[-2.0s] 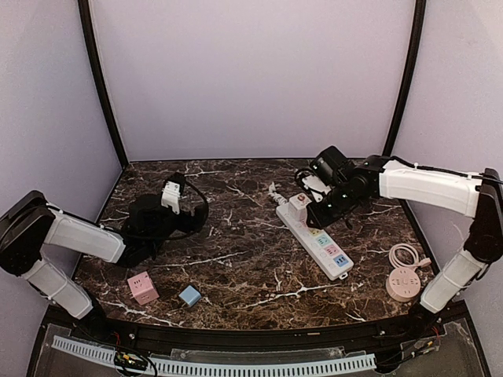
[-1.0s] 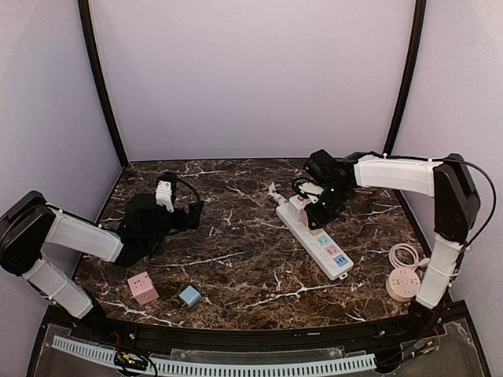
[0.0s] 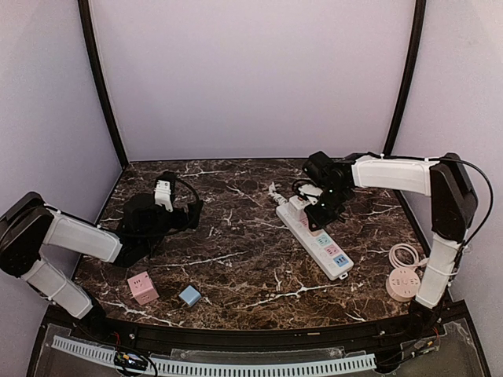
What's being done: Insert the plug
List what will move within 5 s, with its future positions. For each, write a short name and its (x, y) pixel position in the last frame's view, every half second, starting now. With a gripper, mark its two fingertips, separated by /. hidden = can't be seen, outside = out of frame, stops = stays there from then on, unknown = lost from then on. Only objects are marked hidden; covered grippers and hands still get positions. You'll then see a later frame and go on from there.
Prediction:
small blue plug: (189, 296) (189, 296) (189, 296) (189, 296) (189, 296) (189, 296) (189, 296) (189, 296) (189, 296) (190, 296) (212, 278)
robot's left gripper: (174, 196)/(202, 202) (174, 196)/(202, 202) (174, 197)/(201, 202) (174, 196)/(201, 202) (175, 197)/(202, 203) (175, 202)/(202, 206) (186, 222)/(214, 226) (176, 257)/(201, 267) (178, 292)/(198, 307) (178, 297)/(193, 310) (187, 294)/(197, 303)
robot's right gripper: (313, 228)/(319, 225) (312, 228)/(318, 225) (311, 229)/(317, 226) (310, 229)/(316, 225) (306, 231)/(320, 223) (303, 220)/(329, 208) (302, 252)/(328, 237) (303, 250)/(328, 236) stops

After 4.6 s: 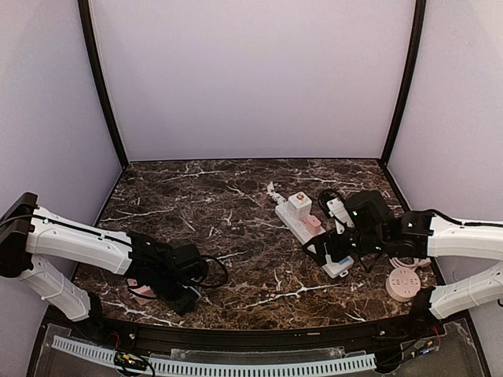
small blue plug: (190, 296) (219, 272) (256, 250) (281, 239) (281, 245) (278, 245) (276, 246) (279, 244) (282, 241) (283, 240) (305, 229)
robot's left gripper: (178, 296)/(192, 308) (194, 288)/(203, 297) (248, 256)/(259, 263) (279, 237)/(287, 248) (274, 245)/(279, 258) (275, 242)/(279, 257) (273, 245)/(278, 259) (274, 244)/(279, 258) (276, 241)/(281, 255) (277, 239)/(282, 253) (267, 230)/(281, 263)
robot's right gripper: (304, 248)/(330, 235) (305, 246)/(331, 233) (313, 232)/(339, 224) (303, 232)/(328, 225) (288, 241)/(311, 238) (289, 239)/(311, 237) (279, 246)/(297, 244) (274, 250)/(287, 249) (272, 249)/(282, 248) (273, 248)/(280, 248) (294, 234)/(301, 232)

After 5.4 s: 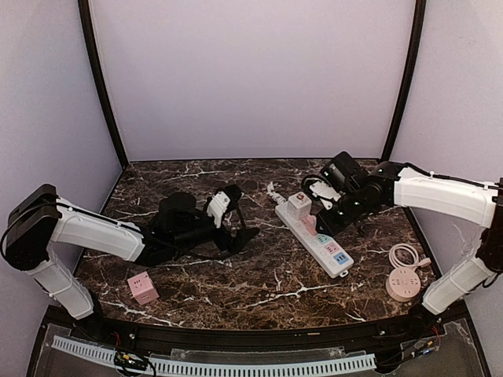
white power strip: (314, 239) (314, 239) (314, 239) (314, 239) (314, 239) (315, 239) (315, 239) (315, 239) (301, 232) (297, 230) (297, 230)
white cube adapter: (299, 205) (299, 205) (299, 205) (299, 205) (299, 205) (299, 205) (299, 205) (299, 205) (284, 200) (280, 199) (280, 199)
small pink plug: (312, 225) (312, 225) (312, 225) (312, 225) (312, 225) (312, 225) (312, 225) (312, 225) (298, 218) (293, 216) (293, 216)
small blue plug: (323, 228) (324, 234) (325, 236) (324, 234) (324, 235) (324, 235) (323, 235) (323, 236) (308, 229) (304, 227) (303, 227)
robot's left gripper: (238, 206)/(259, 231) (225, 201)/(248, 221) (214, 200)/(237, 215) (212, 198)/(235, 213) (198, 195)/(223, 207) (197, 195)/(222, 206) (197, 195)/(222, 206) (197, 196)/(222, 207) (196, 195)/(221, 207) (192, 197)/(217, 205) (180, 207)/(206, 210)
robot's right gripper: (319, 229)/(325, 225) (322, 238)/(328, 234) (321, 242)/(326, 239) (320, 239)/(326, 235) (322, 239)/(328, 235) (322, 239)/(328, 236) (320, 241)/(326, 237) (319, 243)/(325, 239) (305, 236)/(311, 233) (291, 234)/(306, 225) (290, 221)/(315, 206)

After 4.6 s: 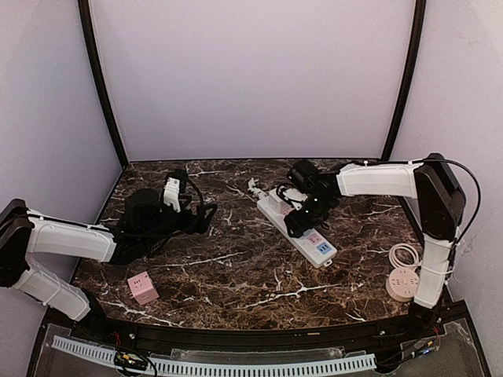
pink cube adapter: (143, 288) (143, 288) (143, 288) (143, 288) (150, 288) (187, 279) (225, 273) (229, 272) stops
robot's left gripper: (191, 198)/(215, 206) (178, 207)/(205, 209) (141, 238)/(169, 235) (122, 277)/(151, 270) (140, 291)/(162, 284) (179, 277)/(203, 277) (211, 271)/(241, 276) (218, 242)/(251, 251) (211, 231)/(232, 260) (218, 253)/(230, 283) (220, 255)/(211, 286)
robot's right gripper: (290, 234)/(307, 224) (292, 220)/(317, 205) (300, 217)/(325, 201) (301, 215)/(327, 199) (301, 219)/(327, 203) (303, 219)/(329, 203) (304, 216)/(330, 201) (305, 217)/(331, 201) stops

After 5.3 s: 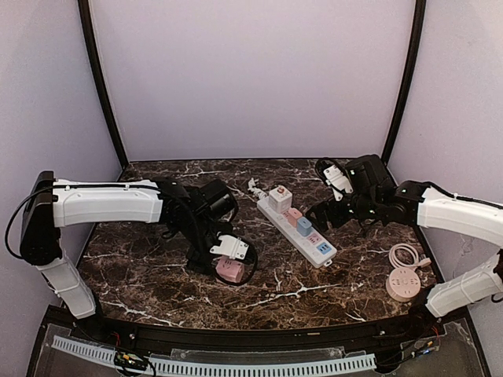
pink cube adapter: (230, 269) (230, 269) (232, 269) (241, 264) (256, 247) (262, 234) (264, 232) (265, 234) (265, 237) (284, 234) (318, 224)
robot's left gripper: (228, 245)/(215, 276) (232, 255)/(219, 282) (233, 262)/(224, 279) (242, 259)/(235, 278) (252, 238)/(251, 261) (259, 223)/(262, 246) (259, 225)/(263, 247) (259, 225)/(264, 246) (258, 225)/(266, 249) (245, 212)/(261, 245) (221, 201)/(246, 226)
robot's right gripper: (307, 215)/(333, 199) (307, 215)/(332, 199) (306, 216)/(332, 200) (304, 211)/(329, 197) (292, 211)/(314, 211) (263, 238)/(285, 238) (256, 238)/(278, 238) (257, 238)/(277, 237) (260, 238)/(277, 237) (277, 240)/(295, 235) (317, 227)/(334, 219)

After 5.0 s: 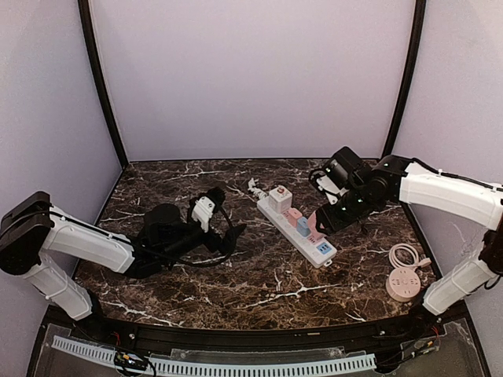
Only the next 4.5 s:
pink cube adapter: (321, 223) (324, 226) (331, 228) (346, 228) (346, 225) (340, 221) hidden (342, 232) stops
robot's left gripper: (220, 202)/(245, 226) (217, 204)/(242, 228) (220, 207)/(244, 233) (235, 213)/(254, 242) (258, 229)/(270, 263) (257, 228)/(270, 262) (256, 227)/(269, 261) (253, 225)/(267, 259) stops
robot's right gripper: (319, 228)/(336, 219) (323, 231)/(338, 221) (331, 234)/(347, 226) (343, 235)/(362, 230) (340, 235)/(359, 235) (334, 221)/(352, 223) (331, 222)/(352, 223) (337, 220)/(368, 226) (381, 232)/(408, 247) (388, 247)/(407, 257)

